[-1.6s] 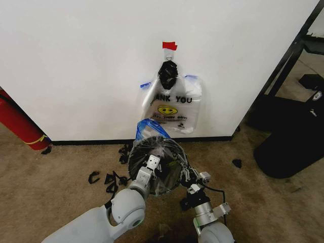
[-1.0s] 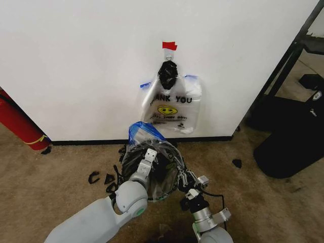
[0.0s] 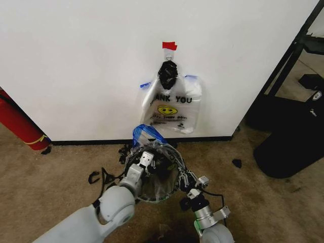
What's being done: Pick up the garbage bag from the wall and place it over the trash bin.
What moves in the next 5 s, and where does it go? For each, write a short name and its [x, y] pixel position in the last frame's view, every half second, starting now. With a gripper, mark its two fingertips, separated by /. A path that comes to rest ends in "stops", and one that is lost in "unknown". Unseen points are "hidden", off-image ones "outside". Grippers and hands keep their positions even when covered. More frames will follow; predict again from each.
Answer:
clear plastic bag with blue handles: [154, 166] [151, 166] [148, 166] [147, 165] [155, 160] [164, 156] [162, 163] [160, 170] [159, 174] [162, 169] [169, 162]
round red trash bin: [154, 168] [151, 168] [149, 168] [148, 167] [156, 163] [164, 158] [162, 165] [160, 172] [159, 175] [162, 171] [169, 163]
robot's left gripper: [154, 153]/[154, 153] [157, 168]/[157, 168] [159, 170]/[159, 170] [157, 164]/[157, 164] [165, 157]/[166, 157] [162, 136]/[173, 146] [130, 121]/[148, 133] [121, 124]/[138, 135] [128, 132]/[143, 144] [130, 124]/[143, 138] [119, 138]/[134, 149]
robot's right gripper: [178, 161]/[177, 161] [175, 159]/[175, 159] [173, 160]/[173, 161] [173, 161]/[173, 161] [179, 157]/[179, 157] [185, 154]/[185, 154] [184, 158]/[183, 158] [180, 164]/[180, 164] [180, 163]/[180, 163] [183, 158]/[183, 158] [191, 156]/[191, 156]

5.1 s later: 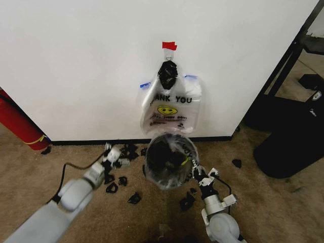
robot's left gripper: [118, 145]/[132, 156] [117, 148]/[132, 159] [122, 150]/[138, 161] [123, 150]/[139, 161] [126, 149]/[143, 160] [147, 152]/[161, 167] [158, 161]/[173, 175] [157, 161]/[171, 175] [156, 162]/[170, 176] [156, 160]/[171, 174] [149, 151]/[166, 165]
robot's right gripper: [193, 155]/[193, 155] [193, 157]/[193, 157] [190, 158]/[189, 158] [193, 164]/[185, 158] [199, 171]/[186, 163] [194, 167]/[183, 158] [195, 170]/[183, 161] [196, 168]/[184, 159] [198, 169]/[186, 159] [195, 160]/[181, 153] [207, 153]/[198, 168]

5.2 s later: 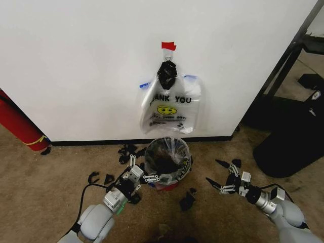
robot's right gripper: [215, 163]/[208, 179] [210, 162]/[205, 173] [206, 164]/[201, 175] [196, 163]/[191, 173] [194, 165]/[193, 167] [196, 165]/[196, 165] [195, 167]/[194, 169] [194, 162]/[188, 172] [192, 161]/[189, 167] [191, 165]/[191, 165] [194, 171]/[194, 171]

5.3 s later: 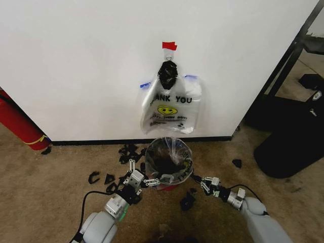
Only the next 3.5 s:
robot's left gripper: [145, 153]/[163, 166] [145, 153]/[163, 166] [137, 142]/[157, 152] [98, 124]/[124, 128] [99, 127]/[124, 128] [99, 128]/[125, 131] [97, 129]/[123, 132] unknown
robot's right gripper: [192, 176]/[192, 176] [191, 178]/[191, 179] [209, 156]/[202, 165] [249, 135]/[222, 133] [248, 140]/[220, 139] stops

